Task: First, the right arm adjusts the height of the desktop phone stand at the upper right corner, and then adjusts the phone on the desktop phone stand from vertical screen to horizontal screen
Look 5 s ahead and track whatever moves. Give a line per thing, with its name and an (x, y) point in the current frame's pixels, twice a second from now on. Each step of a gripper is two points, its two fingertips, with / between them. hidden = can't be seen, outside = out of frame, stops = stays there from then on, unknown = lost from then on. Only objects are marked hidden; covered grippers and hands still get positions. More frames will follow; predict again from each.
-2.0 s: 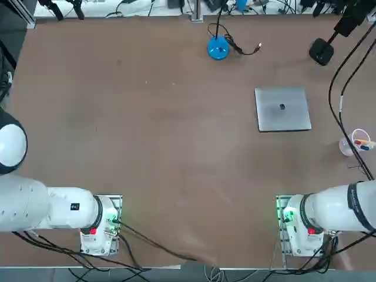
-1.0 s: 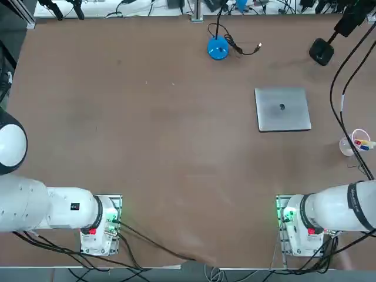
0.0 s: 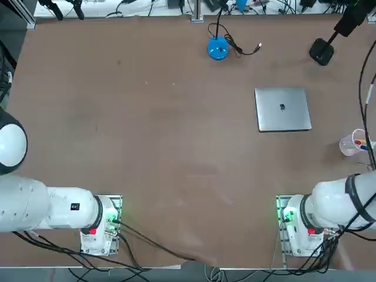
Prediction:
right gripper: outside outside (342, 9)/(364, 14) (343, 10)/(363, 15) (344, 11)/(363, 18) (345, 12)/(362, 20) (346, 13)/(362, 21) (346, 14)/(363, 21) (346, 14)/(363, 21) (345, 14)/(361, 22) (342, 18)/(358, 26)

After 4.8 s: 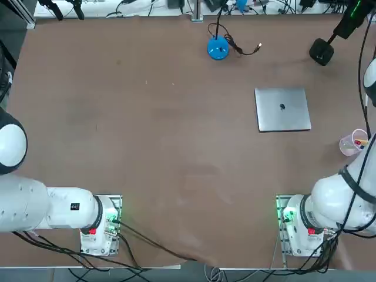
black smartphone: (350, 21) (346, 26) (343, 30) (341, 33) stops
right gripper: (344, 15)/(360, 23) (340, 21)/(356, 28) (337, 24)/(353, 32) (335, 28)/(350, 36) (334, 29)/(349, 38) (334, 29)/(350, 37) (335, 26)/(352, 33) (337, 24)/(354, 30) (339, 19)/(358, 23) (336, 7)/(357, 10) (318, 14)/(335, 12)

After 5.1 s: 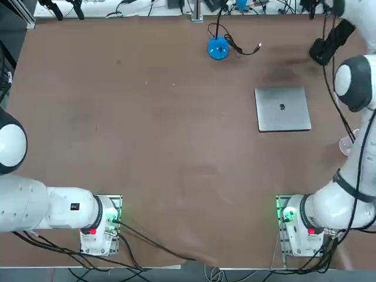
right gripper: (312, 18)/(328, 14) (308, 35)/(324, 30) (312, 38)/(333, 36) (316, 37)/(338, 38) (320, 36)/(342, 40) (324, 35)/(346, 41) (328, 32)/(348, 41) (329, 31)/(347, 40) stops

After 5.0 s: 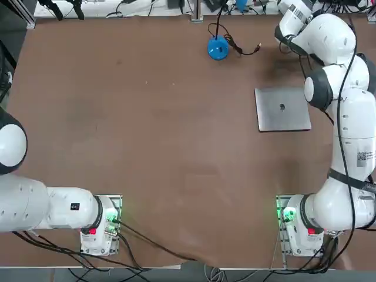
right gripper: (331, 30)/(345, 40) (332, 29)/(344, 41) (333, 28)/(342, 42) (335, 27)/(341, 43) (336, 27)/(338, 44) (338, 28)/(336, 44) (339, 28)/(335, 44) (339, 28)/(334, 44) stops

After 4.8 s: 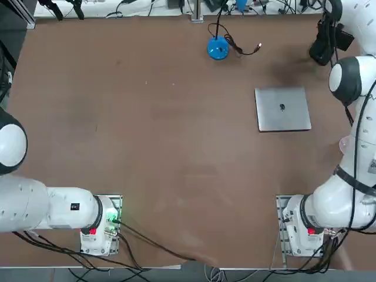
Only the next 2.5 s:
right gripper: (340, 26)/(332, 45) (340, 24)/(331, 44) (339, 22)/(330, 42) (340, 15)/(326, 31) (341, 3)/(321, 12) outside

